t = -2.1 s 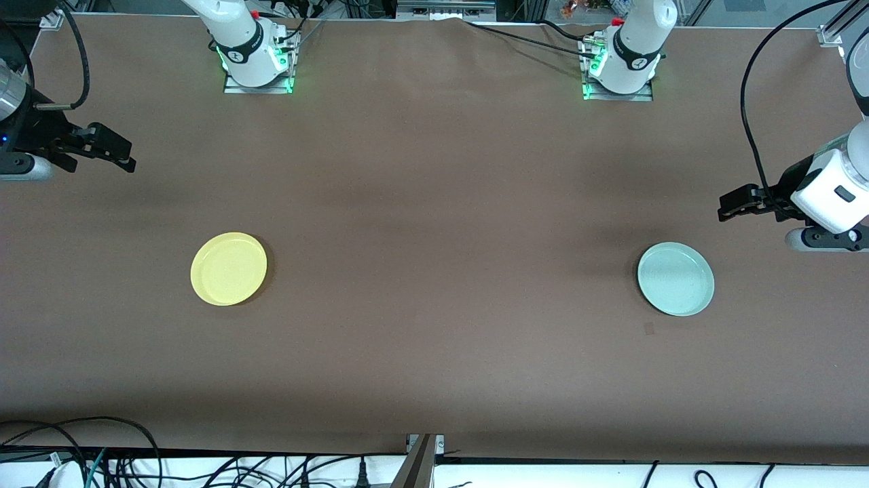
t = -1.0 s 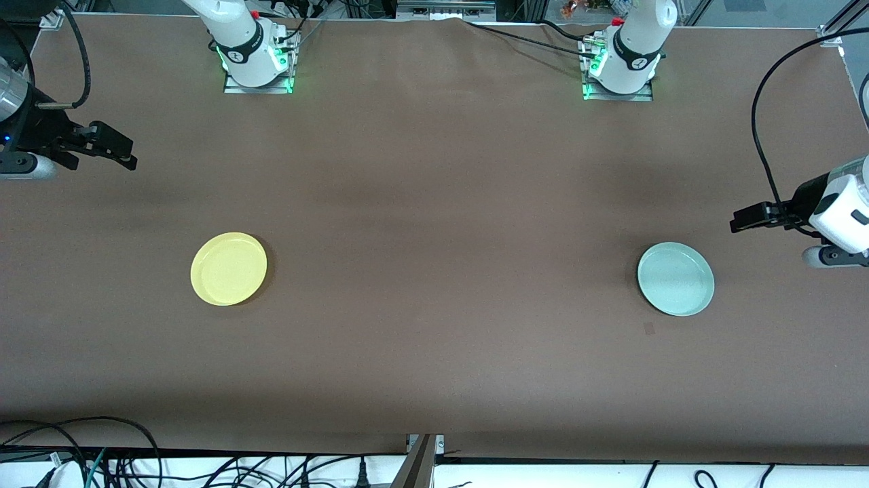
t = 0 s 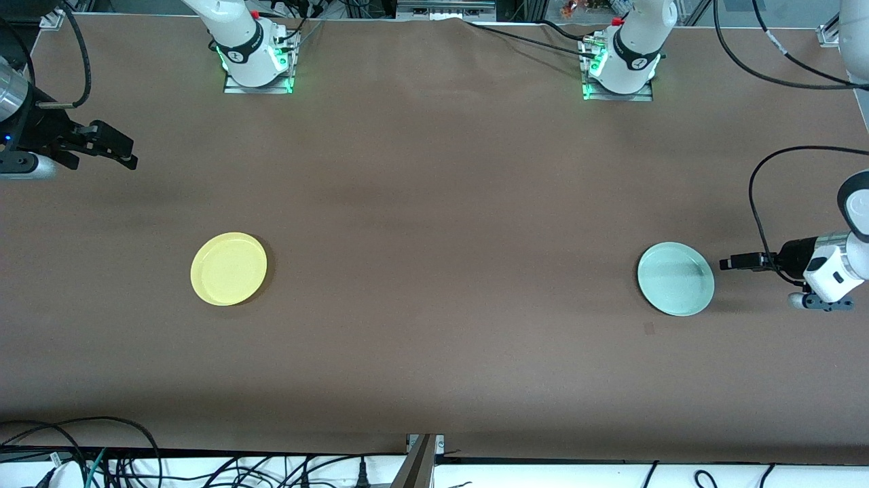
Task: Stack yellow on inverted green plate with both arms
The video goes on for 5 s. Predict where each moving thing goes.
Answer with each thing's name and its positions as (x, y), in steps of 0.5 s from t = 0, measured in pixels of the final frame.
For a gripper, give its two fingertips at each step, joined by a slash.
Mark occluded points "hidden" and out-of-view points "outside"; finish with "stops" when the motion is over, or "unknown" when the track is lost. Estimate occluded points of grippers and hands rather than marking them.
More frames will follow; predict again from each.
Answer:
pale green plate: (676, 279) (676, 279) (676, 279) (676, 279) (673, 276) (662, 284) (630, 303) (589, 313) (547, 316) (516, 312) (505, 290)
robot's left gripper: (722, 265)/(752, 267) (710, 268)/(735, 272) (706, 270)/(729, 275) (702, 274)/(719, 278) (706, 279)/(707, 279) (698, 288)/(698, 288) (676, 315)/(677, 315) (627, 341)/(628, 341) (567, 339)/(568, 340) (532, 305)/(533, 305) (514, 274)/(515, 274)

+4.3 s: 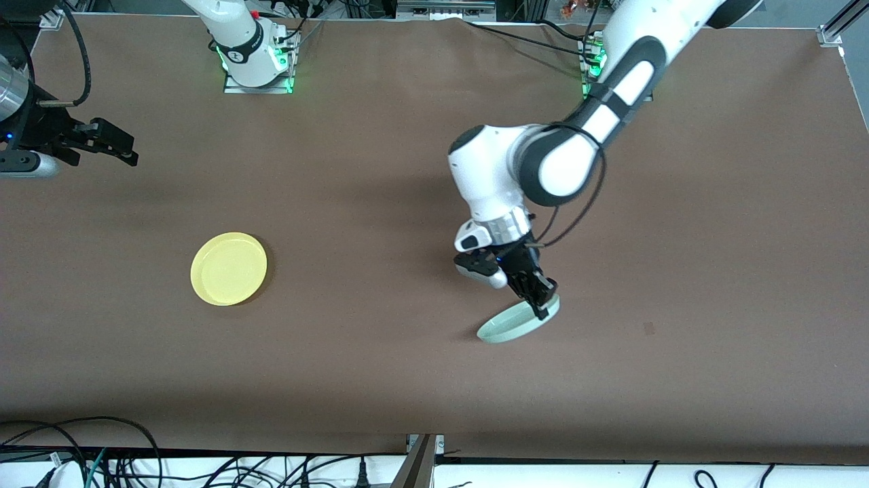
pale green plate: (519, 319) (508, 297) (498, 276) (488, 259) (480, 253) (471, 247) (458, 243) (447, 242) (437, 244) (438, 249) (440, 254)
robot's left gripper: (543, 316)/(544, 316) (522, 286)/(522, 287) (499, 252)/(500, 252) (496, 243)/(496, 243) (490, 234)/(490, 234) (471, 231)/(481, 224) (448, 224)/(470, 218) (428, 225)/(459, 221) (412, 229)/(447, 225) (404, 237)/(440, 235) (409, 244)/(445, 242)

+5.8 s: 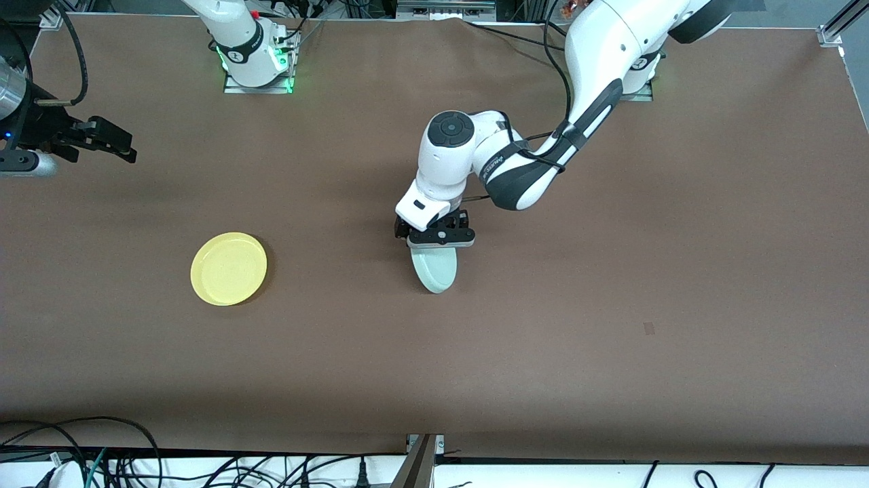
yellow plate: (228, 268) (228, 268) (228, 268) (228, 268) (228, 268) (228, 268) (228, 268) (228, 268) (229, 272) (244, 271) (321, 262)
robot's left gripper: (408, 242)/(447, 240) (405, 239)/(443, 238) (401, 238)/(438, 237) (397, 237)/(433, 238) (444, 254)/(485, 247) (570, 253)/(616, 247) (683, 245)/(732, 239) (736, 212)/(789, 209) stops
robot's right gripper: (78, 157)/(131, 157) (78, 157)/(131, 157) (78, 157)/(131, 157) (77, 157)/(131, 157) (78, 166)/(130, 168) (116, 230)/(158, 234) (146, 266)/(177, 273) (179, 271)/(199, 276) (195, 274)/(199, 273) (207, 273)/(207, 273) (280, 258)/(280, 258)

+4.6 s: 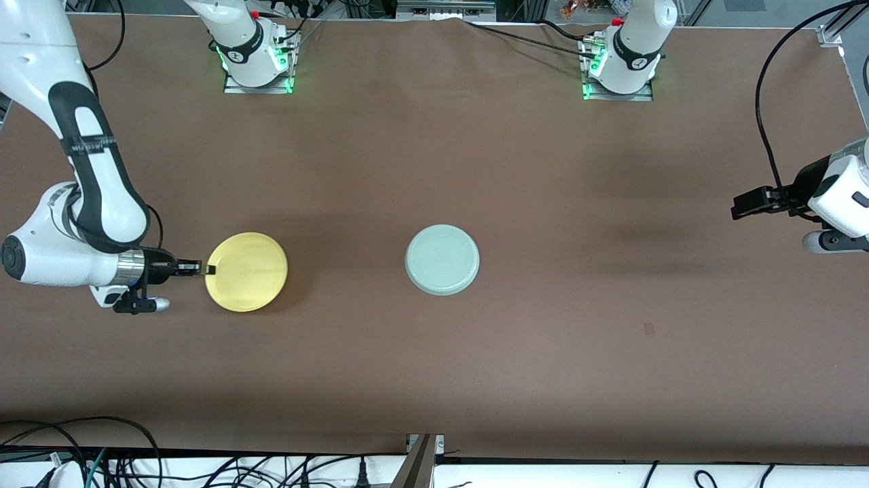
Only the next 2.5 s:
yellow plate: (246, 271) (333, 261) (372, 258) (409, 256) (445, 253) (445, 253)
robot's right gripper: (212, 270)/(213, 270) (295, 257)/(295, 257) (390, 252)/(391, 252) (404, 255)/(405, 255) (406, 255)/(415, 254) (350, 252)/(386, 248)

